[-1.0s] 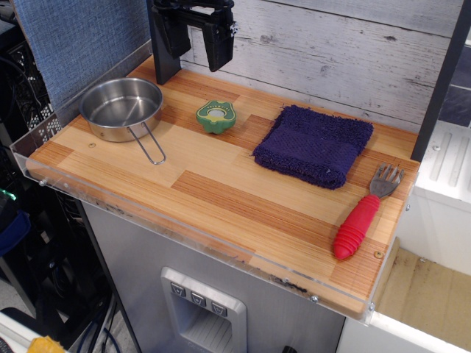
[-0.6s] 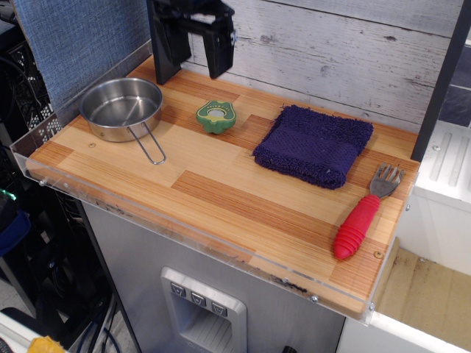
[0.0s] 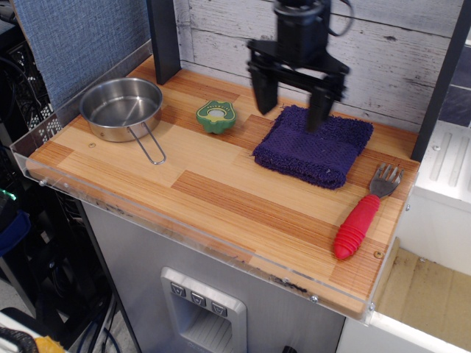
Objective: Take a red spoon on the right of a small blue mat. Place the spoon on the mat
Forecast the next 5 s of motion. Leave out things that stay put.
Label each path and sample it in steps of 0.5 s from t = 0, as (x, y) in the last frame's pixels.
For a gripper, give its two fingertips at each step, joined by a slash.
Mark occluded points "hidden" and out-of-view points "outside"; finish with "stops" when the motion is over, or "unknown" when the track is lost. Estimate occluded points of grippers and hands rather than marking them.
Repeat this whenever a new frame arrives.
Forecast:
red-handled fork: (366, 212) (366, 212) (366, 212) (365, 212) (364, 211) (349, 174) (322, 118) (308, 127) (313, 147) stops
black robot gripper: (266, 113)/(312, 132) (297, 148)/(345, 171) (323, 186)/(370, 218) (328, 211)/(370, 243) (341, 224)/(367, 244) (328, 190)/(355, 204) (301, 128)/(329, 140) (285, 139)/(311, 150) (287, 148)/(319, 162) (265, 131)/(309, 148) (236, 104)/(283, 121)

